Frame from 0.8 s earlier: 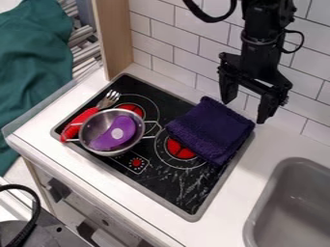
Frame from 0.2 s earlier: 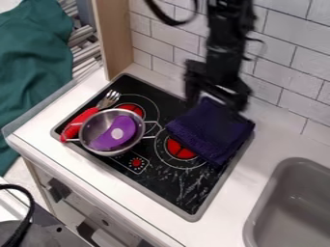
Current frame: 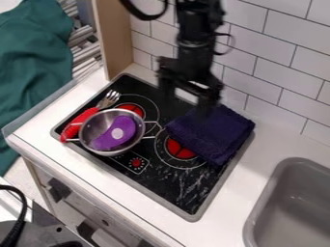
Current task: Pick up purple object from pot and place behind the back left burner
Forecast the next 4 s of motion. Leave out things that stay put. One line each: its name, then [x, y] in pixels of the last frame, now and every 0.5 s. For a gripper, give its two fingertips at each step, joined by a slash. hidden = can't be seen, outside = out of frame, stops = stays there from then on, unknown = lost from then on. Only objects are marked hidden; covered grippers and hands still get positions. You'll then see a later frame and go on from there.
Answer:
purple toy eggplant: [115, 134] [115, 134] [115, 134] [115, 134] [112, 120] [115, 98] [139, 77] [150, 85] [160, 93]
black robot gripper: [165, 98]/[201, 118] [123, 106]/[156, 122] [107, 118]/[139, 132] [101, 130]/[132, 142] [100, 119]/[122, 127] [106, 97]/[120, 102] [132, 73]/[144, 80] [141, 82]/[154, 88] [150, 90]/[163, 97]

